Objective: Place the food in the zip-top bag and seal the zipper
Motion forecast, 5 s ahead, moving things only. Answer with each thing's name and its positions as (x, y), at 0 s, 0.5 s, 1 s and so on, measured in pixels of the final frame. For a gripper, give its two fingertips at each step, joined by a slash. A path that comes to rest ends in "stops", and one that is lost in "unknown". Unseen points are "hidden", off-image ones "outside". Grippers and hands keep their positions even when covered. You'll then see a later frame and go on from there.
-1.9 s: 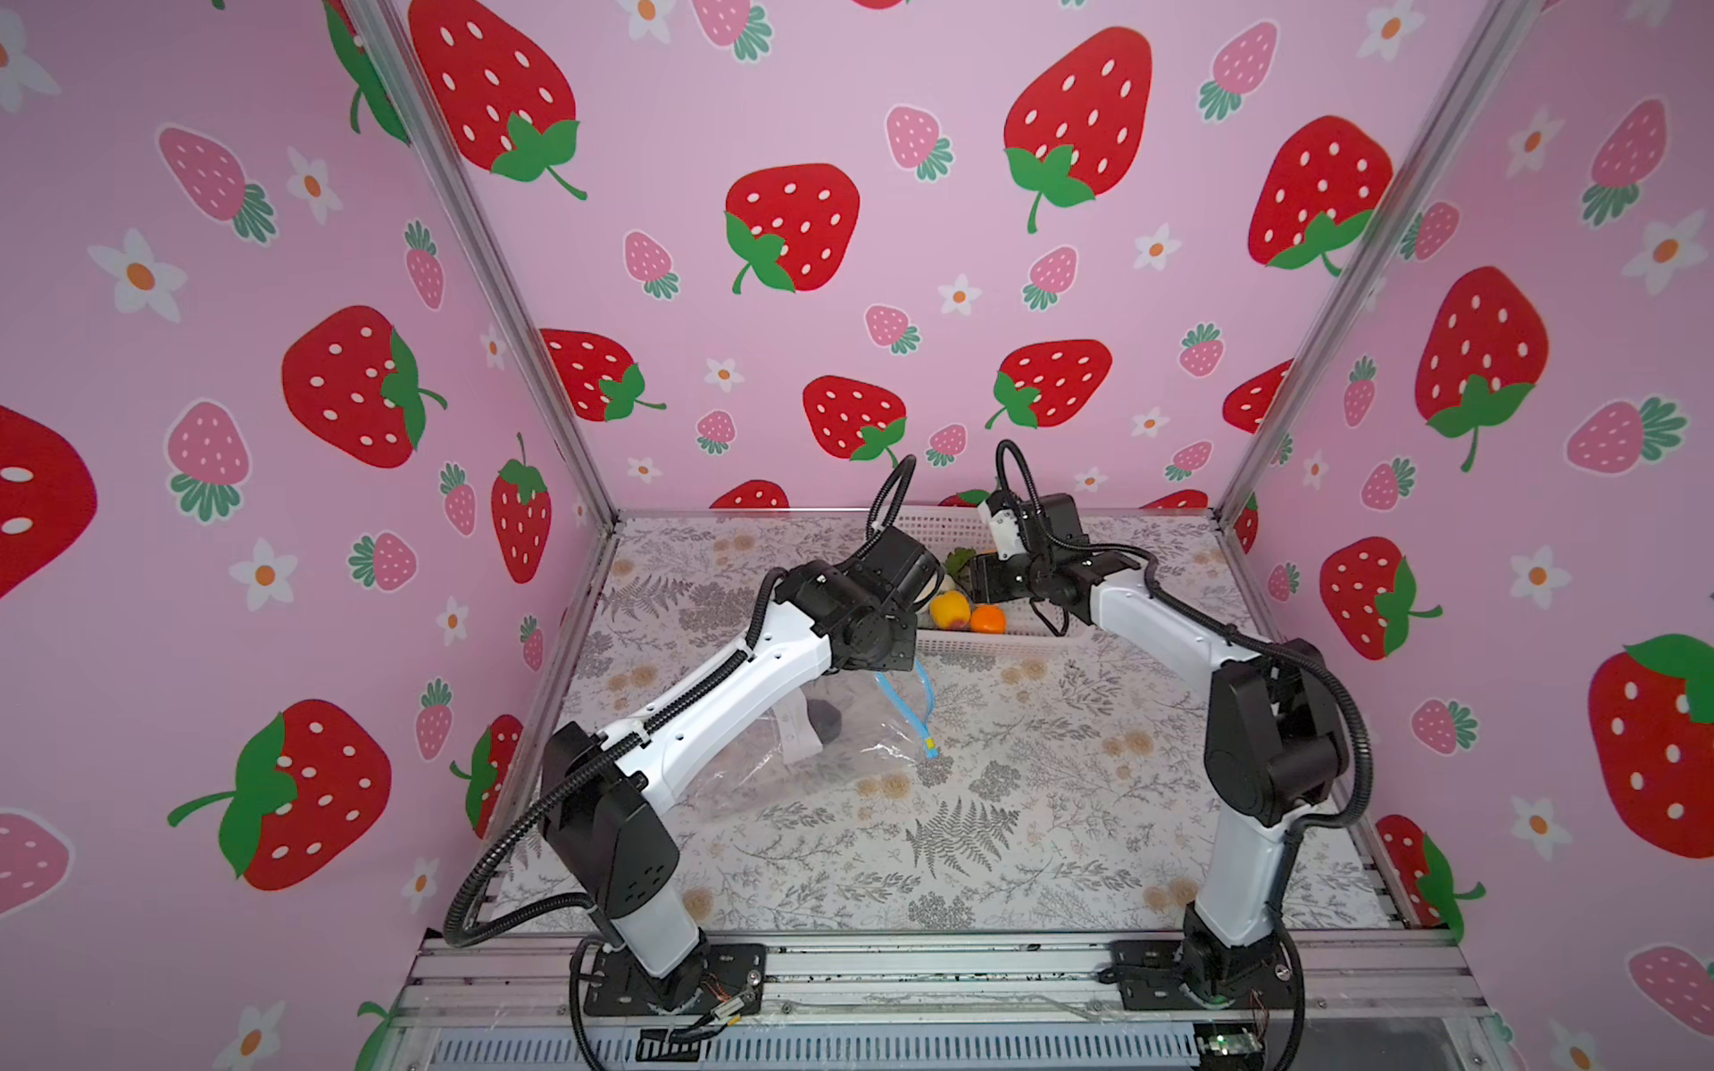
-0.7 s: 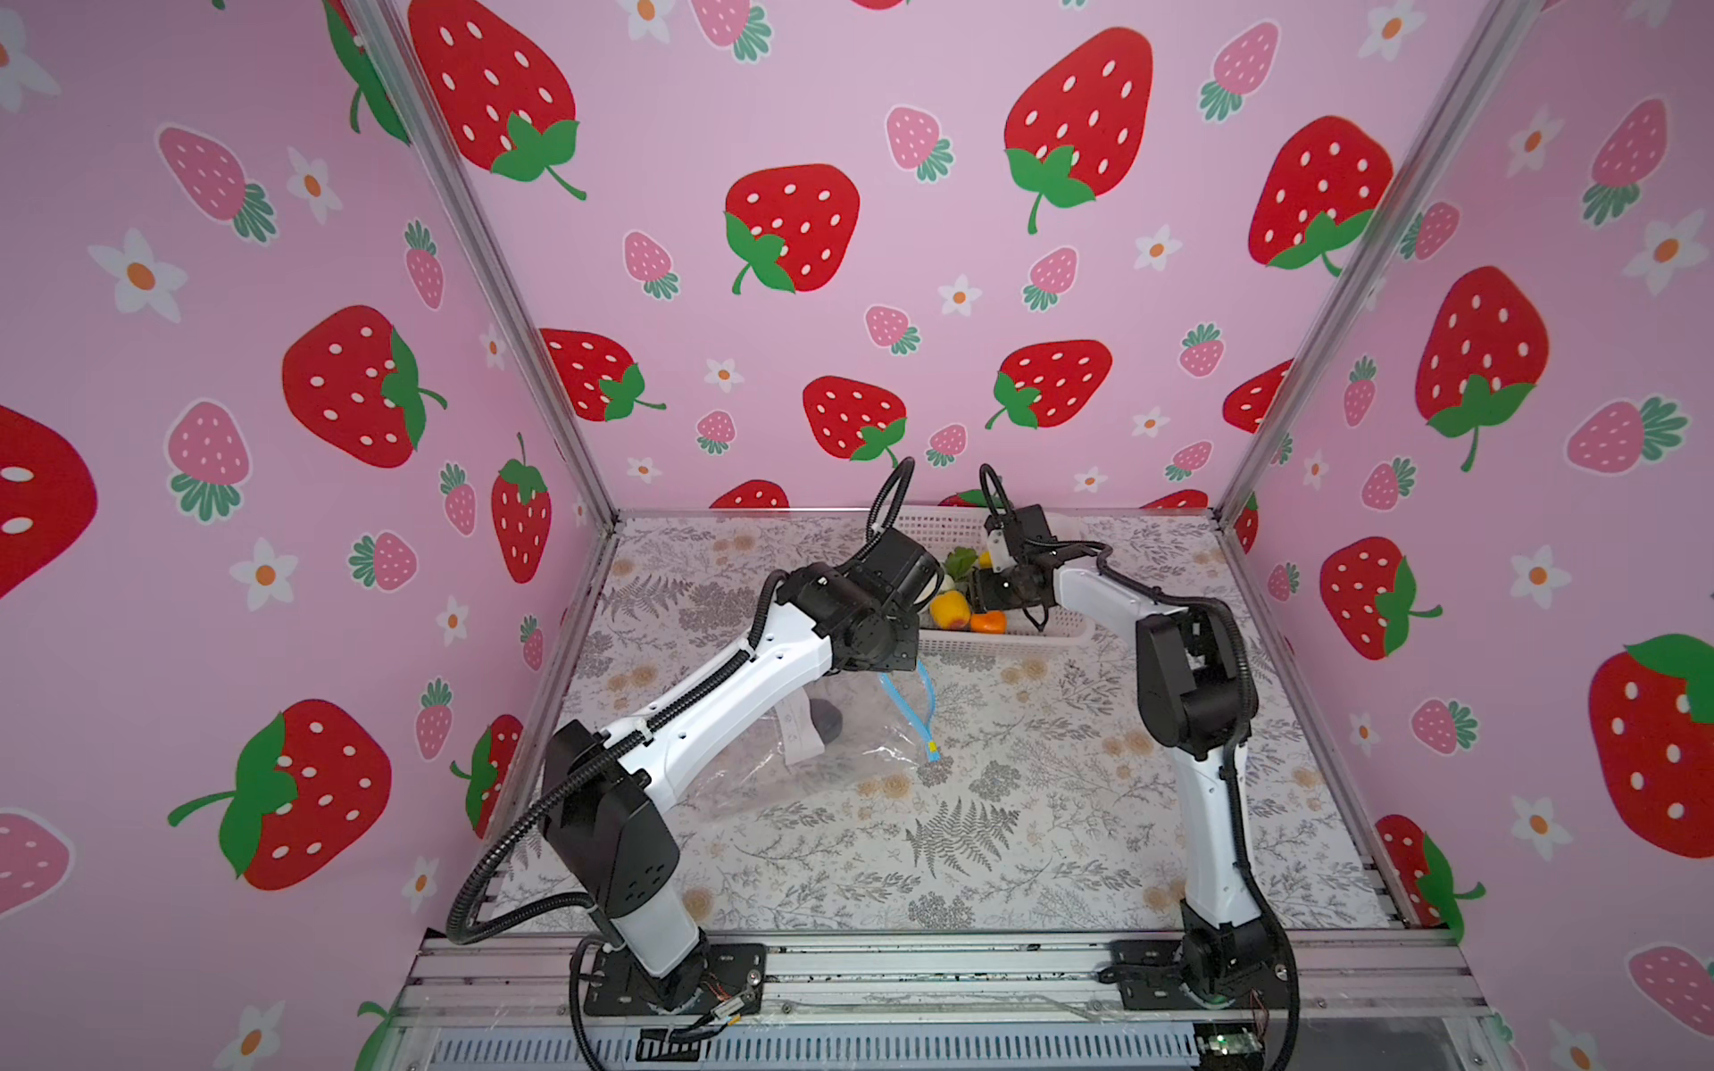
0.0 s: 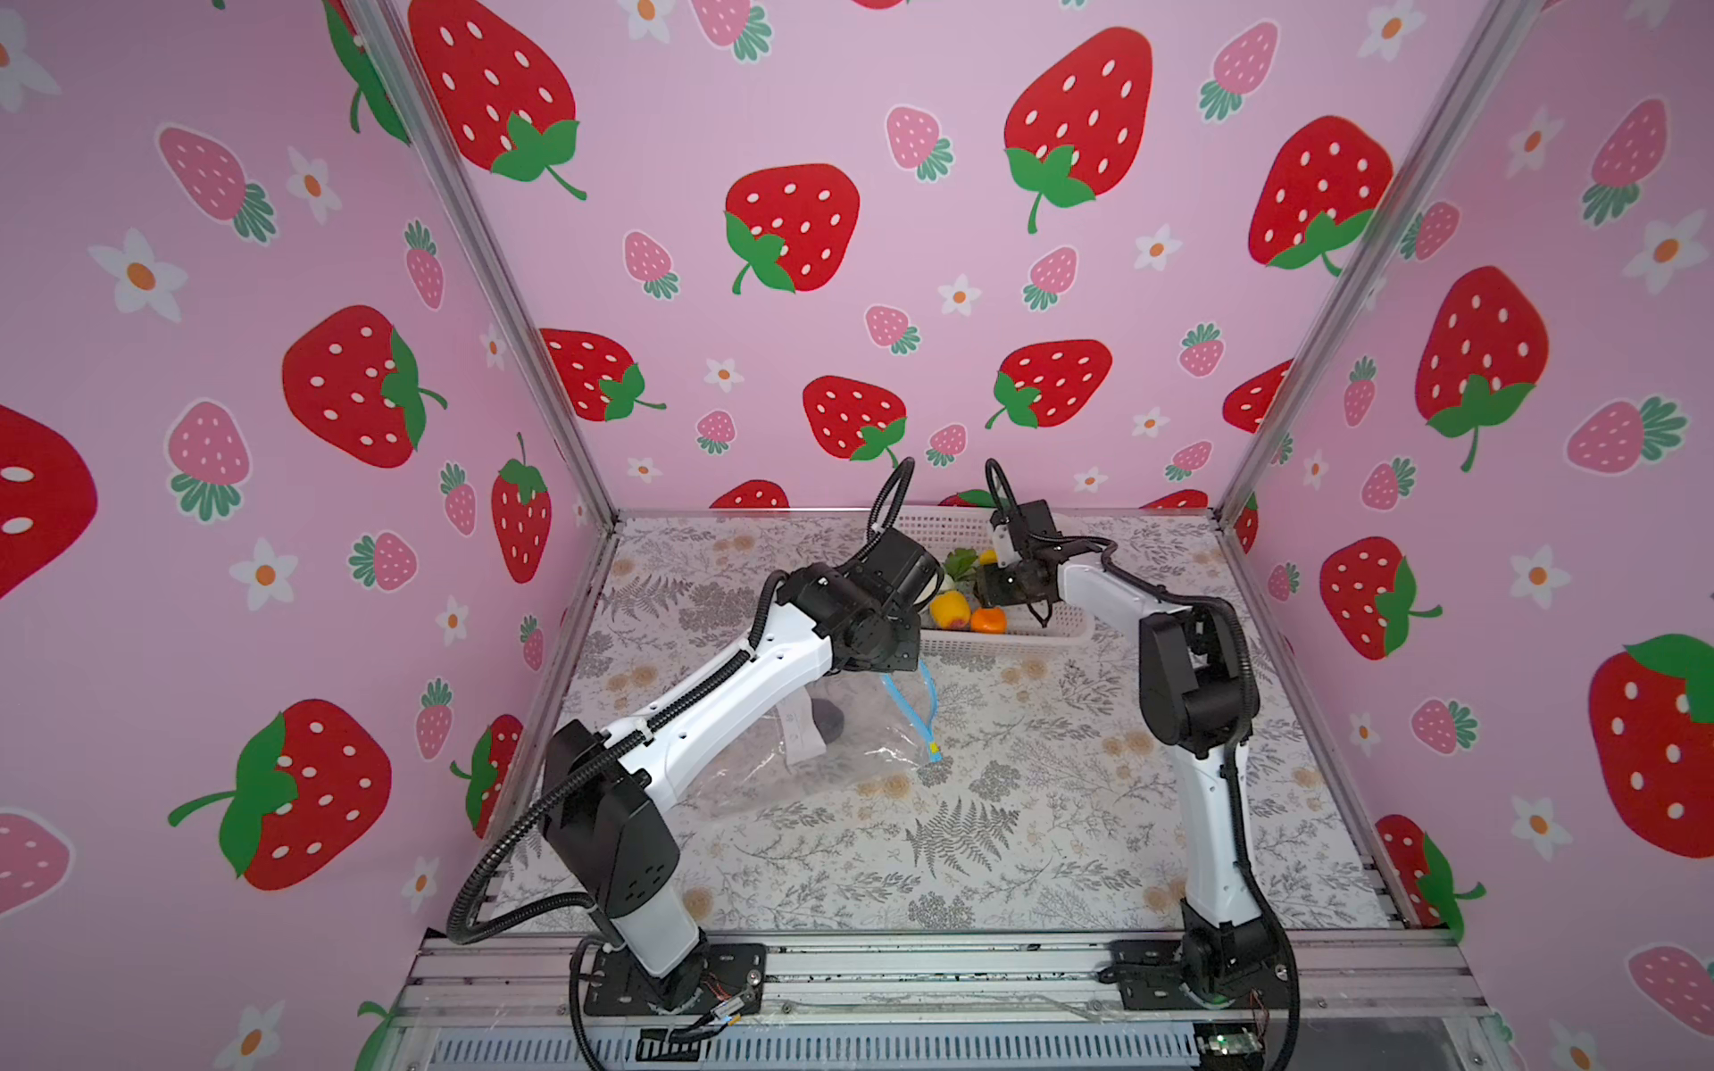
small round yellow fruit: (986, 592) (992, 579) (992, 594) (958, 652) (934, 672) (920, 686) (873, 715) stops
robot's right gripper: (977, 586)/(1004, 585) (981, 564)/(1007, 563) (988, 582)/(1014, 581) (934, 653)/(954, 648) (910, 677)/(929, 670) (911, 681)/(936, 673) (909, 680)/(937, 671) (919, 642)/(948, 632) (958, 586)/(991, 580) (968, 594)/(1001, 589) (974, 598)/(1007, 595)

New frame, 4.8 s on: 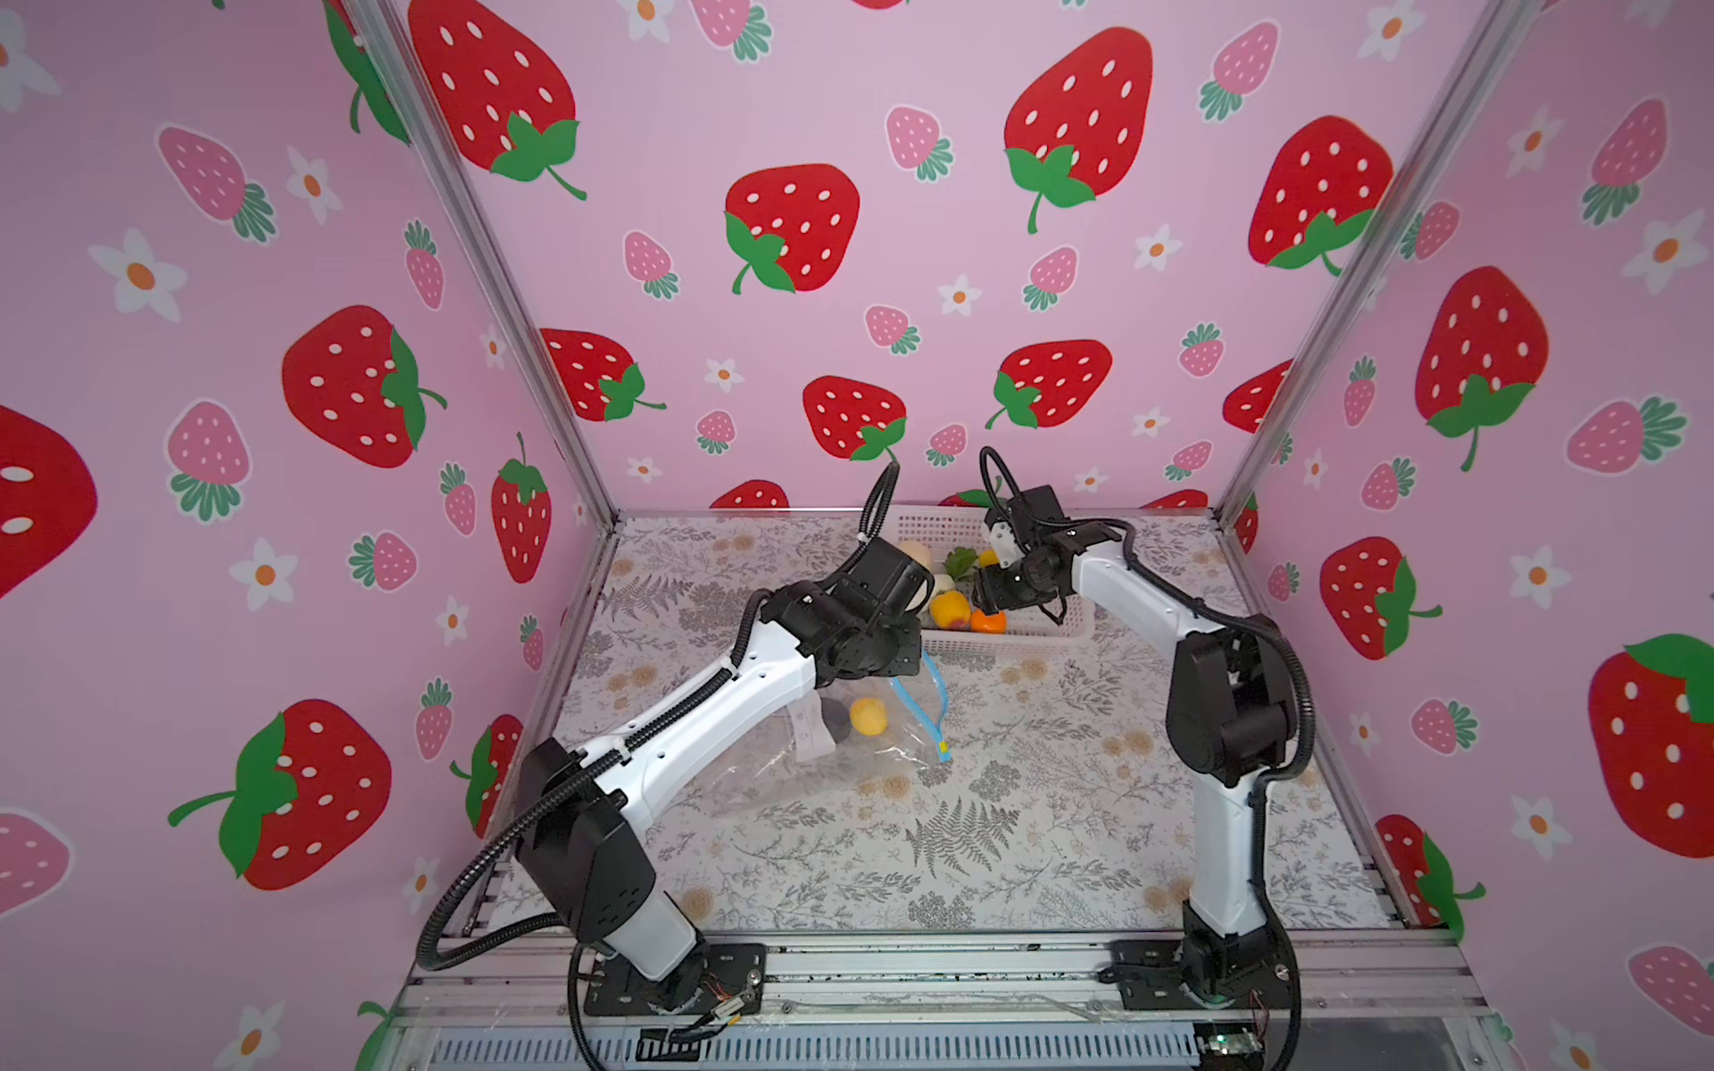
orange fruit: (988, 619) (988, 619) (990, 619) (999, 621) (1010, 619) (1010, 619) (1010, 619) (1009, 614) (1006, 594) (995, 614) (953, 653)
robot's right gripper: (973, 595)/(1006, 591) (973, 598)/(1007, 595) (974, 606)/(1008, 602) (979, 610)/(1013, 607) (990, 603)/(1027, 600) (987, 615)/(1028, 612) (988, 618)/(1022, 616) (989, 613)/(1020, 611) (985, 580)/(1016, 578) (988, 583)/(1016, 583) (929, 648)/(953, 643)

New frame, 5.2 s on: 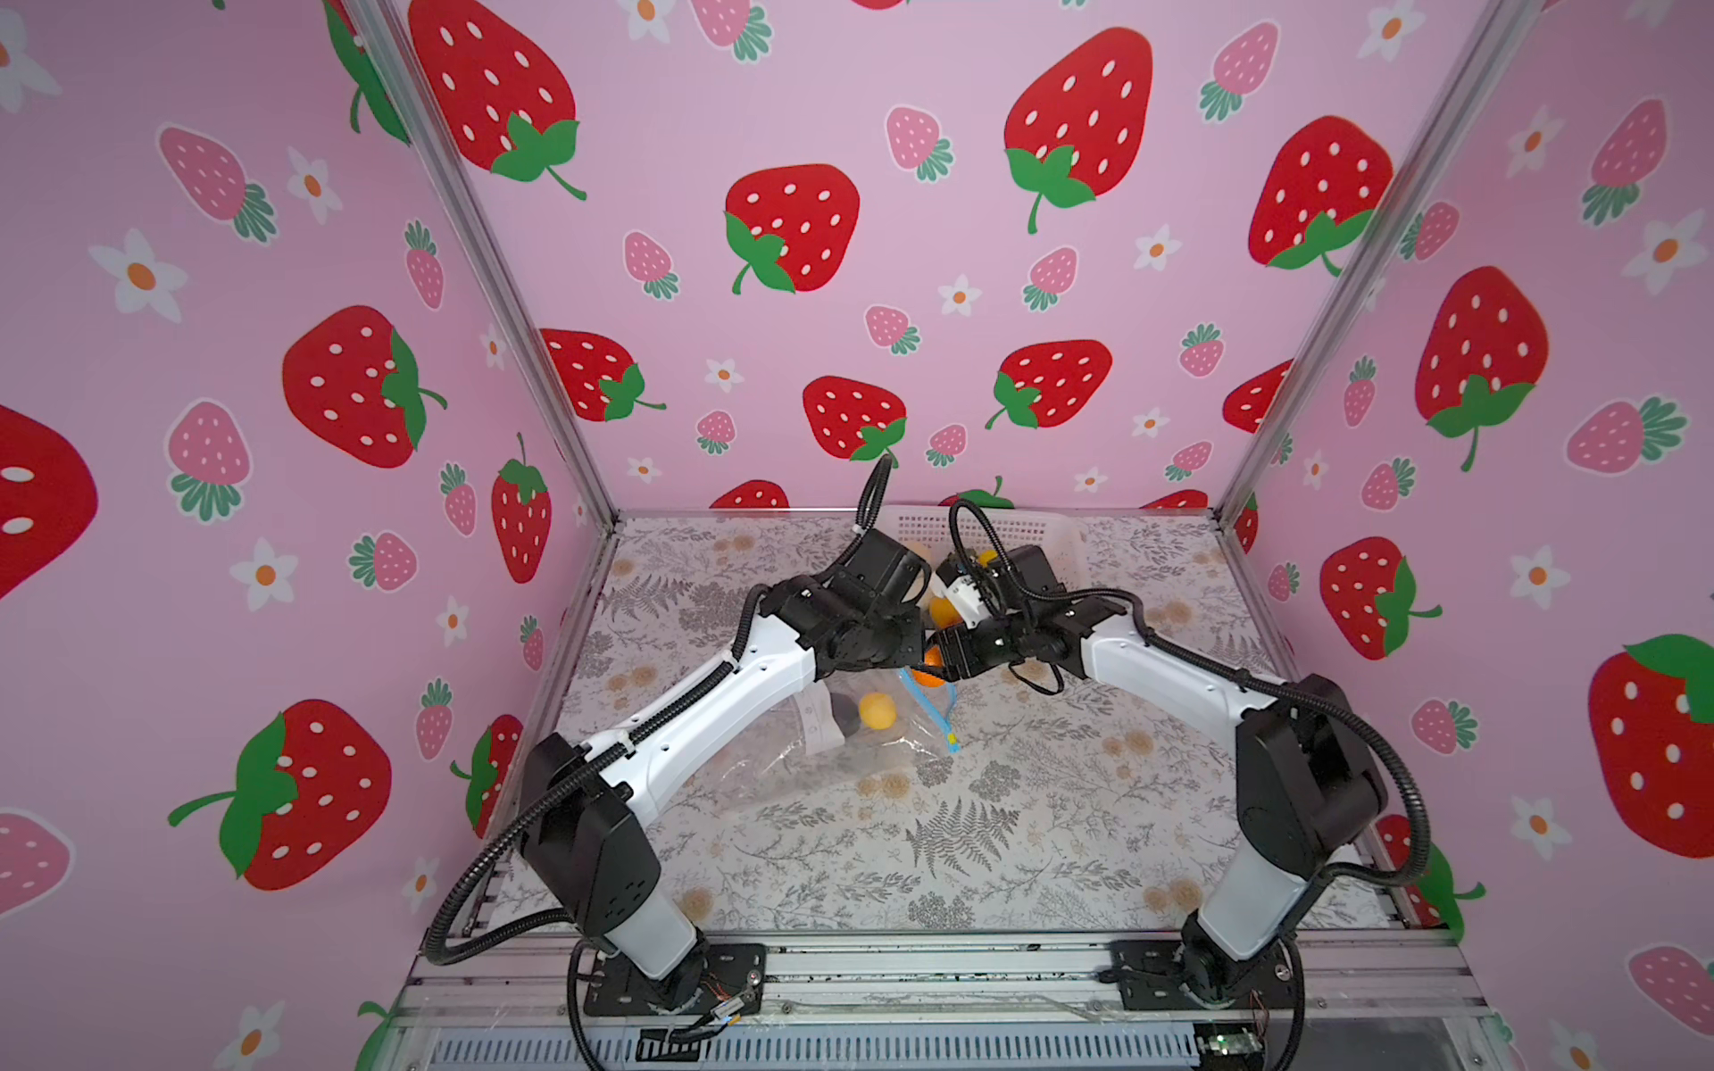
small round yellow fruit: (876, 710) (874, 712) (871, 714) (870, 719) (870, 720) (873, 719) (876, 718) (871, 719) (864, 719) (848, 726) (808, 741)
orange fruit: (929, 667) (925, 682) (907, 703) (899, 712) (898, 710) (900, 707) (900, 705) (898, 706) (891, 705) (874, 704) (847, 712)
dark purple vegetable: (838, 712) (836, 714) (836, 717) (836, 720) (836, 719) (837, 716) (838, 715) (835, 715) (830, 713) (819, 710) (804, 709)
robot's left gripper: (909, 637)/(909, 637) (908, 639)/(908, 639) (908, 640)/(908, 640) (908, 642)/(908, 642) (905, 640)/(905, 640) (901, 636)/(902, 636) (899, 635)/(899, 635) (897, 635)/(897, 635) (891, 631)/(891, 631) (885, 623)/(885, 623) (875, 616)/(876, 616)
robot's right gripper: (910, 657)/(932, 650) (898, 683)/(918, 676) (884, 698)/(905, 689) (883, 699)/(906, 690) (894, 670)/(919, 662) (937, 663)/(962, 661) (935, 684)/(952, 685) (932, 685)/(936, 685) (930, 684)/(930, 684) (920, 665)/(920, 665) (913, 654)/(913, 654)

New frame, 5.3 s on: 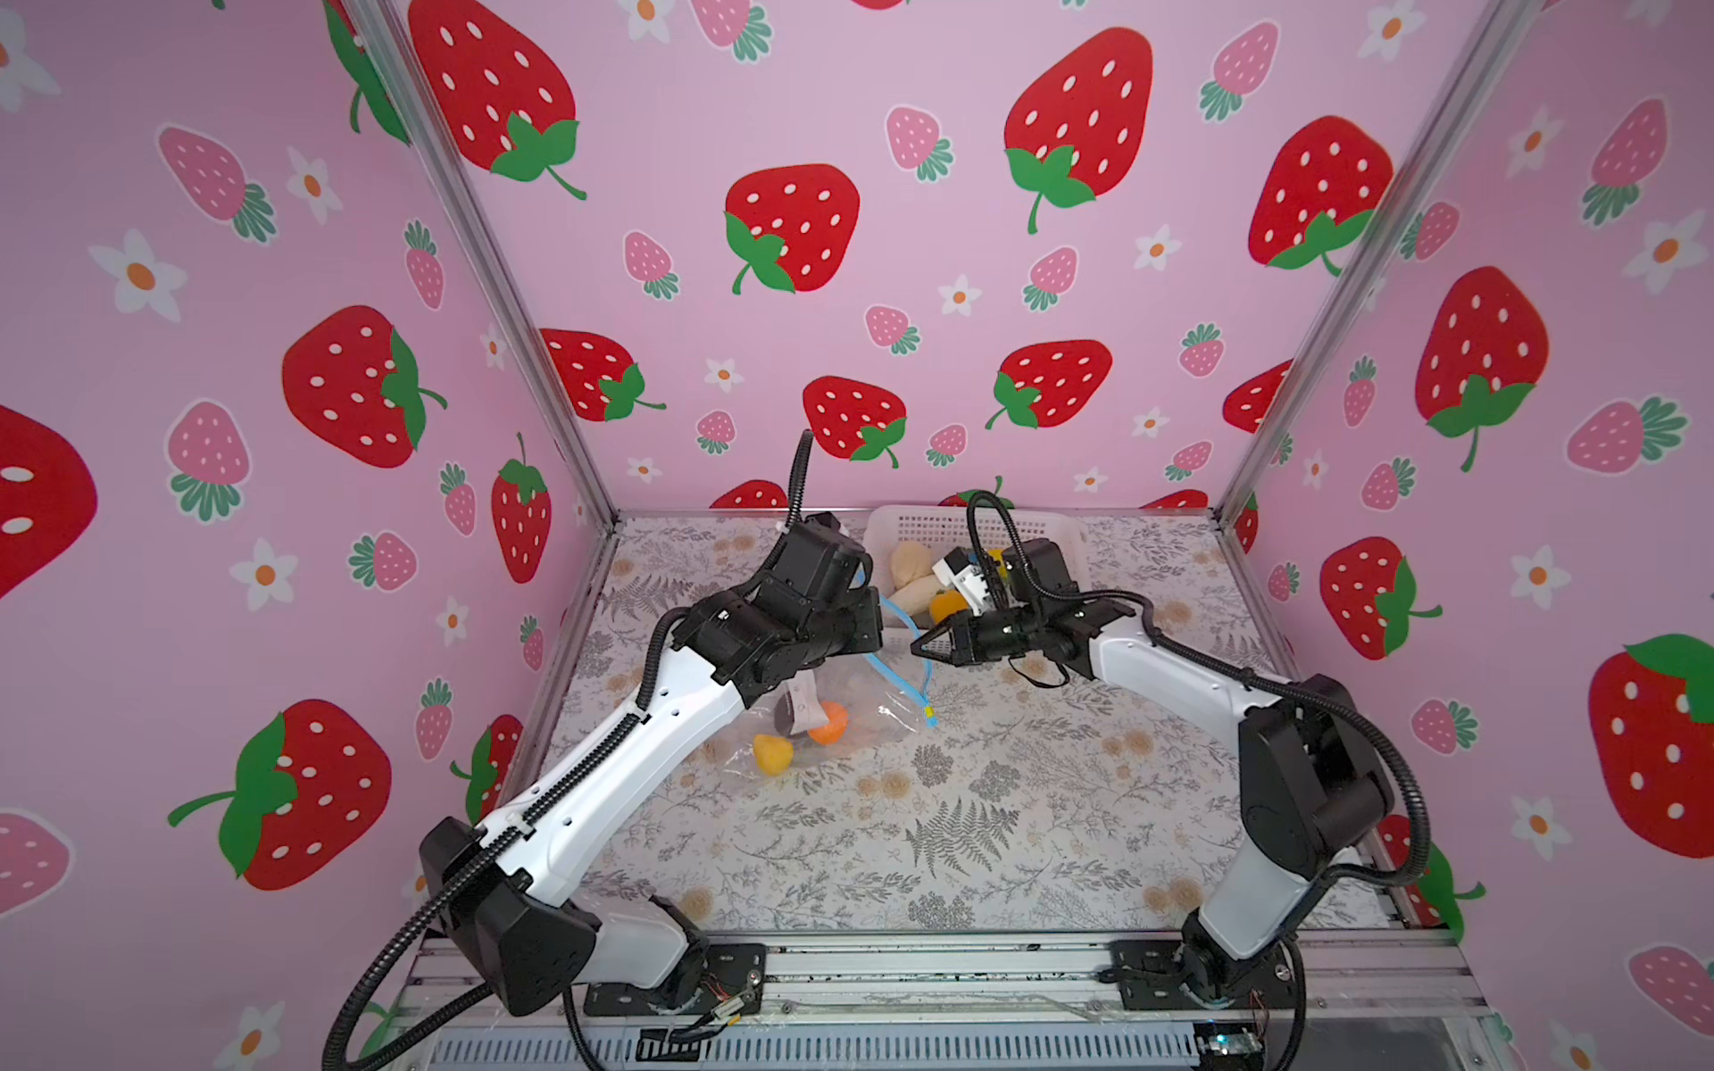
robot's right gripper: (909, 648)/(909, 648) (902, 650)/(902, 650) (920, 632)/(931, 633) (966, 549)/(989, 539) (997, 563)/(1021, 546) (1002, 561)/(1026, 544) (999, 568)/(1025, 549) (997, 569)/(1025, 550) (998, 568)/(1021, 553) (999, 564)/(1021, 550) (1003, 551)/(1023, 540)

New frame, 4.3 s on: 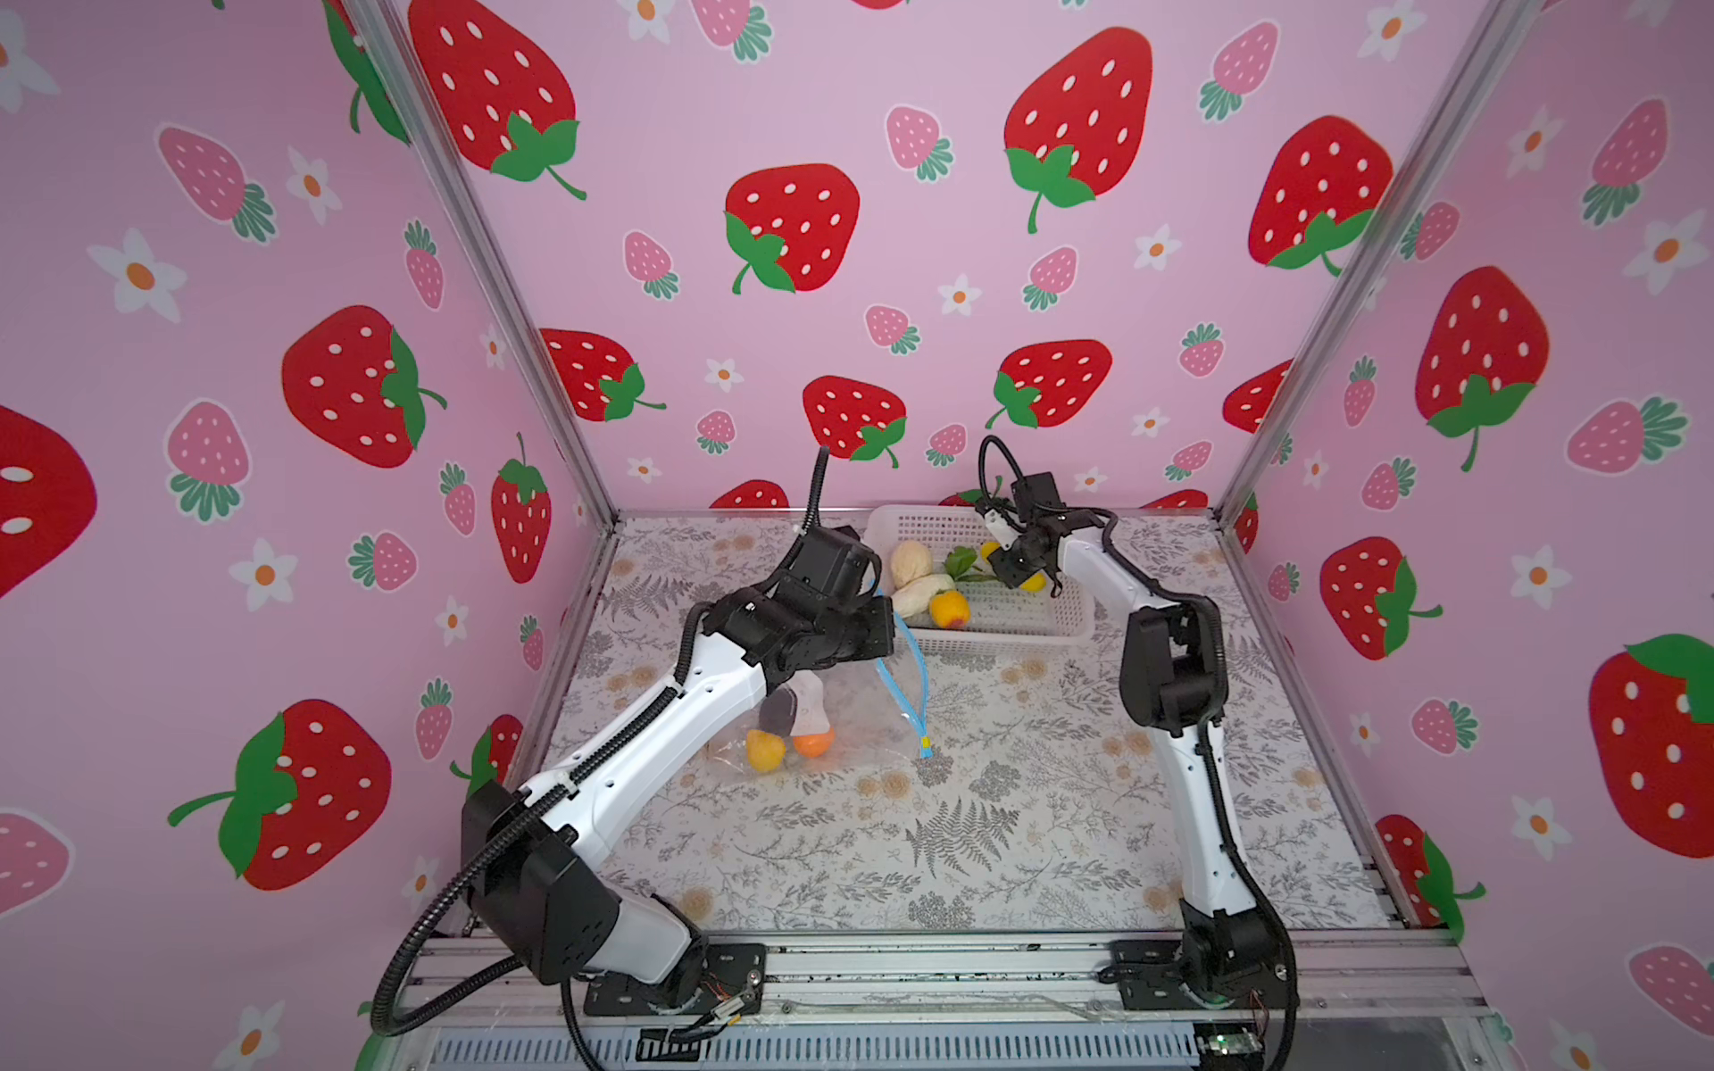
long yellow corn cob: (1015, 568) (1013, 549) (1011, 531) (992, 544) (951, 598) (928, 624) (920, 640) (913, 653) (907, 658) (886, 686) (868, 712)
robot's right gripper: (999, 566)/(1021, 552) (1000, 561)/(1021, 549) (1000, 527)/(1020, 516) (991, 531)/(1008, 524) (939, 599)/(949, 594) (913, 619)/(921, 614) (899, 635)/(907, 631) (890, 645)/(899, 642) stops

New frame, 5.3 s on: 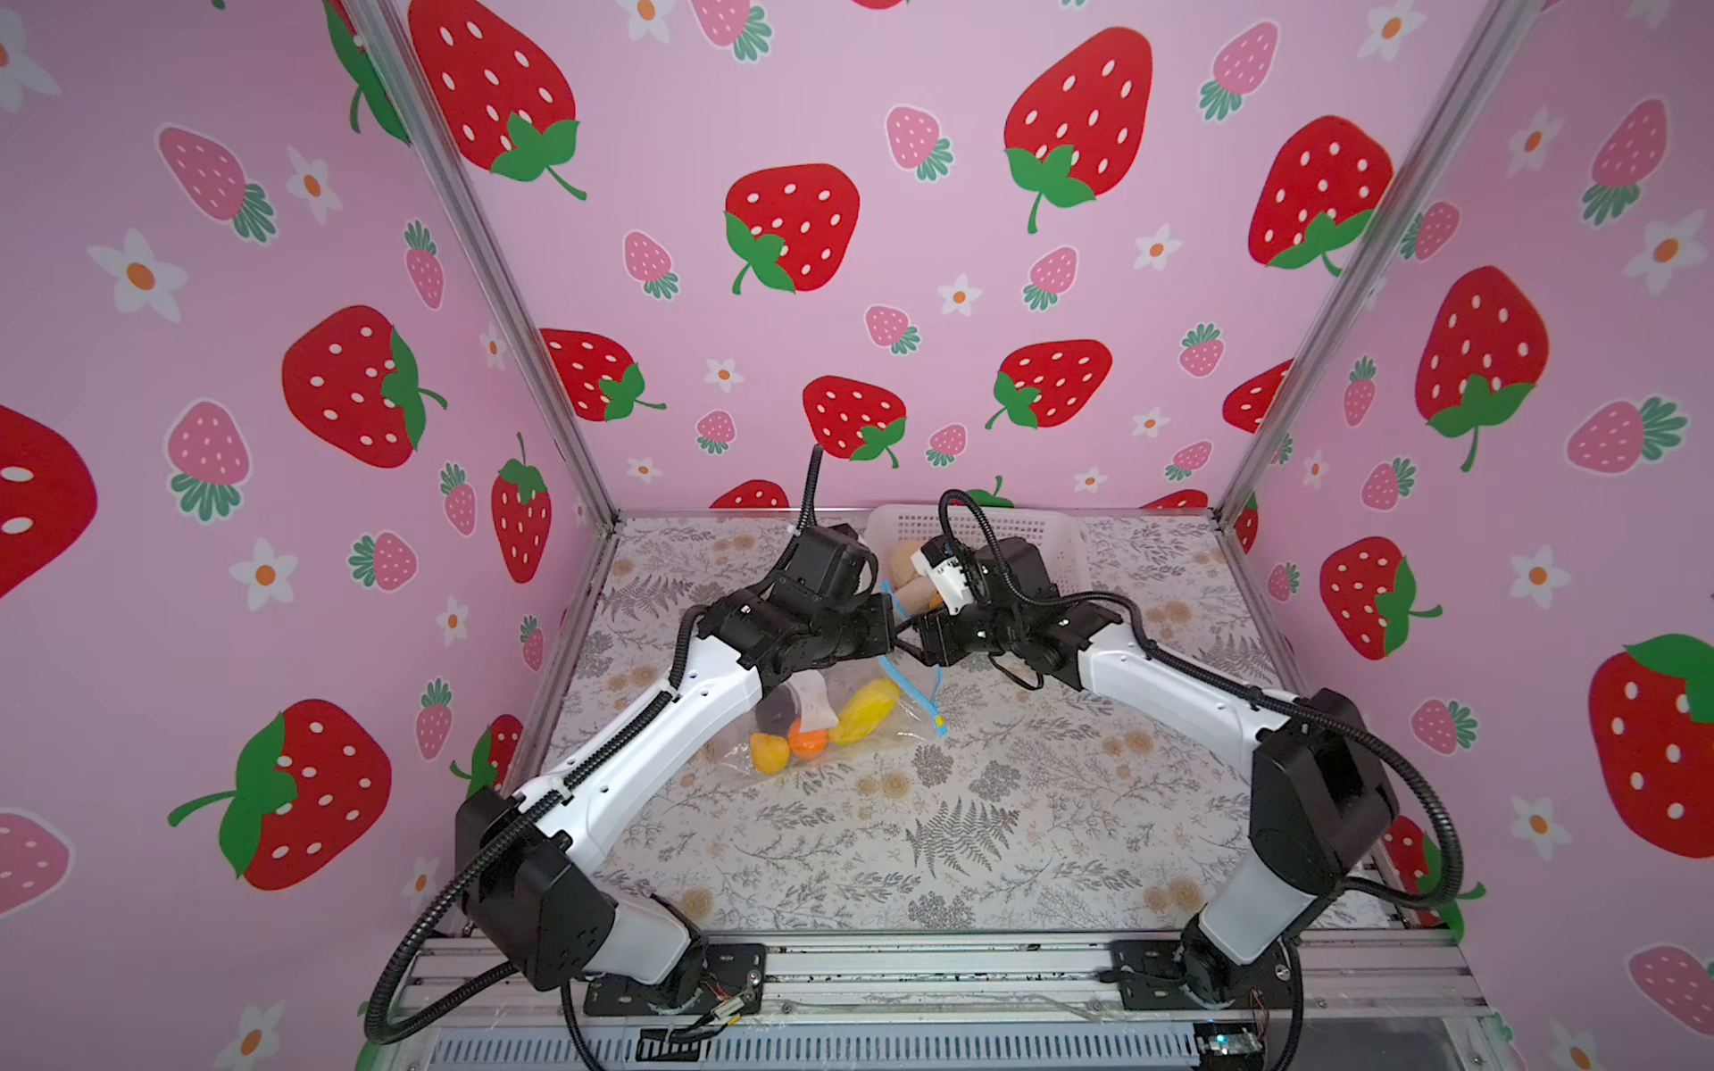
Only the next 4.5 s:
robot's right gripper: (885, 632)/(907, 623) (931, 582)/(955, 574) (946, 563)/(970, 557) (931, 560)/(961, 554) (915, 562)/(950, 556) (903, 549)/(942, 543) (899, 547)/(937, 544) stops

